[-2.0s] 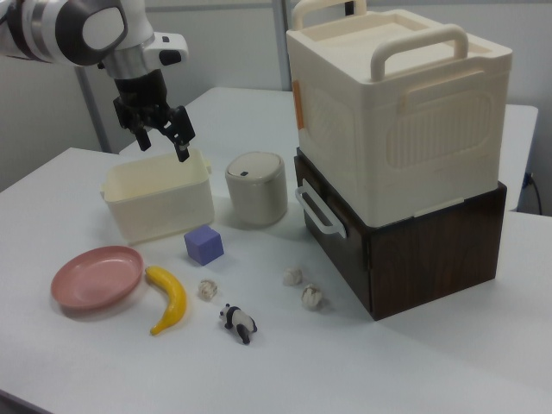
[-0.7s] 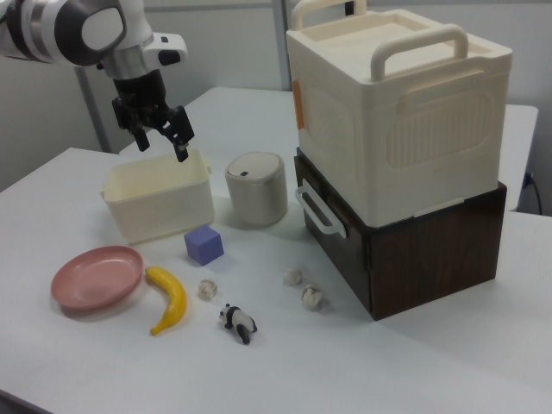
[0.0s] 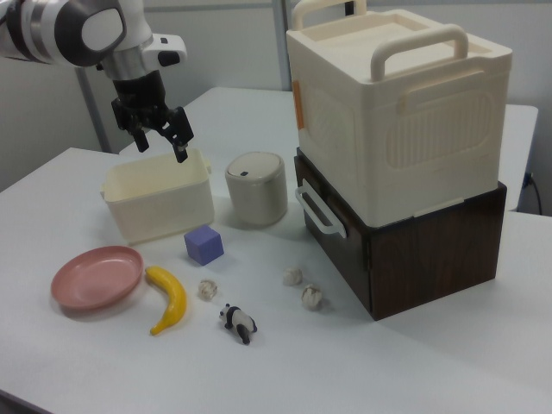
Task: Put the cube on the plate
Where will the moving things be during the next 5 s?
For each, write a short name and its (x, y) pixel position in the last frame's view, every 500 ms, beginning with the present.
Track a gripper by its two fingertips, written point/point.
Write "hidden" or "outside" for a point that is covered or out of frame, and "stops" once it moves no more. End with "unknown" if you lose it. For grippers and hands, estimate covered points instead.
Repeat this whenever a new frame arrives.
gripper: (182, 160)/(147, 151) (180, 164)/(145, 155) (179, 165)/(143, 155) (174, 167)/(138, 158) (176, 170)/(141, 163) (173, 183)/(138, 175) (196, 214)/(172, 205) (199, 232)/(179, 222) (211, 249)/(195, 237) (214, 243)/(197, 231) (207, 249)/(191, 238)

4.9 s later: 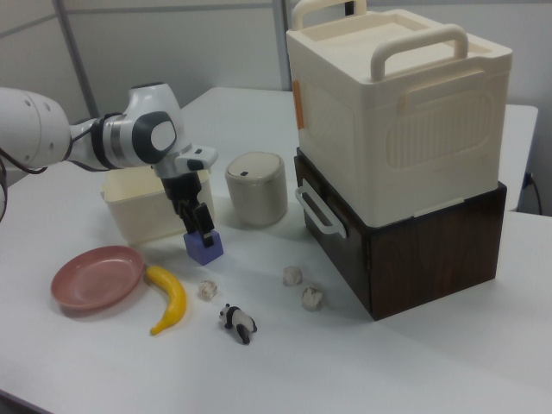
purple cube: (204, 245) (204, 243) (204, 242) (206, 242) (208, 242) (209, 241) (210, 241) (210, 241) (191, 241) (149, 241) (107, 241)
gripper: (211, 246)/(195, 234) (208, 249)/(193, 237) (210, 246)/(201, 239) (171, 232)/(161, 227) (167, 232)/(151, 226) (204, 243)/(186, 235) (215, 240)/(197, 232) (220, 251)/(207, 245) (220, 240)/(208, 235) (172, 235)/(160, 233) (116, 248)/(103, 250)

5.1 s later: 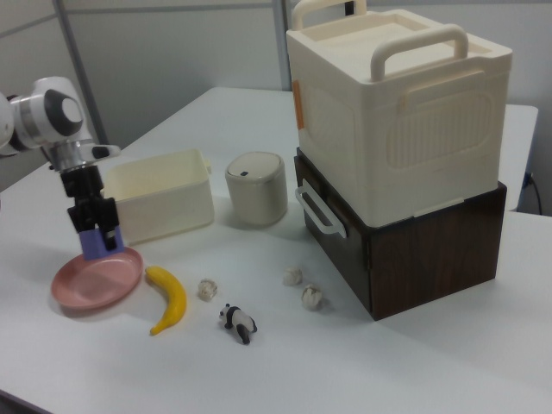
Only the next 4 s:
purple cube: (102, 241) (97, 259) (92, 277) (94, 283) stops
gripper: (113, 250)/(99, 251) (91, 269)/(78, 271) (97, 267)/(81, 269) (107, 253)/(89, 255) (136, 203)/(114, 200) (167, 165)/(144, 153) (196, 164)/(172, 150) (193, 173)/(168, 161) (181, 171)/(154, 160)

